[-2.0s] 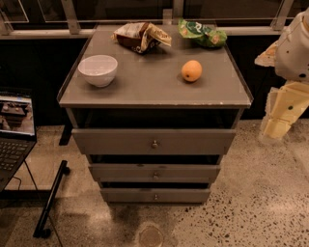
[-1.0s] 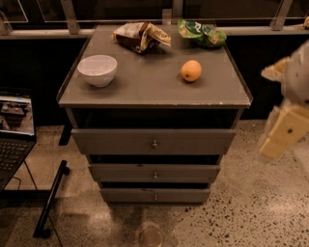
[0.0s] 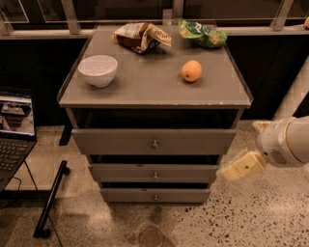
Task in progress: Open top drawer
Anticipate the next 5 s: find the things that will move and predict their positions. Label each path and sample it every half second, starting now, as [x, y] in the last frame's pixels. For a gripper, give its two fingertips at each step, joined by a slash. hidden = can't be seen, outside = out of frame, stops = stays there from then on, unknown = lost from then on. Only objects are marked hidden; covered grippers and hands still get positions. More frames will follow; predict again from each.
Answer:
robot gripper with yellow fingers: [219, 174]/[253, 124] [213, 150]/[246, 112] [217, 135]/[236, 115] [222, 128]/[227, 123] [223, 127]/[226, 123] [212, 137]/[215, 134] [205, 134]/[209, 130] [204, 124]/[208, 121] [201, 121]/[205, 118] [199, 120]/[202, 117] [197, 120]/[200, 117]

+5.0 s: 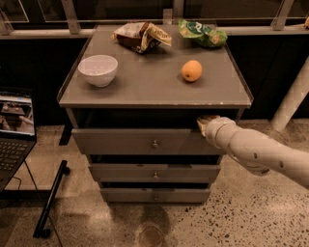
gray wooden drawer with knob: [154, 132] [154, 132] [154, 132] [154, 133] [154, 133] [154, 134] [154, 135] [154, 137] [154, 137] stops
robot gripper with yellow fingers: [197, 120]/[200, 117] [198, 119]/[202, 116] [200, 118]/[203, 115] [199, 119]/[202, 116] [198, 120]/[201, 117] [197, 122]/[200, 119] [197, 125]/[200, 122] [200, 128]/[203, 125] [201, 129]/[204, 126] [205, 132]/[208, 130] [207, 133]/[210, 131]

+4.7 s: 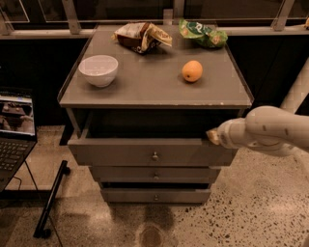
gray wooden drawer with knob: [154, 139] [154, 140] [154, 141] [154, 141] [154, 144] [154, 147] [154, 150] [154, 155] [154, 157] stops
robot gripper with yellow fingers: [206, 133]/[209, 131] [207, 133]/[210, 131] [208, 134]/[211, 131] [207, 135]/[210, 132] [206, 140]/[209, 138] [208, 147]/[211, 144] [211, 153]/[214, 150] [213, 158]/[216, 155] [218, 157]/[221, 154] [227, 154]/[230, 150] [232, 152]/[235, 149]

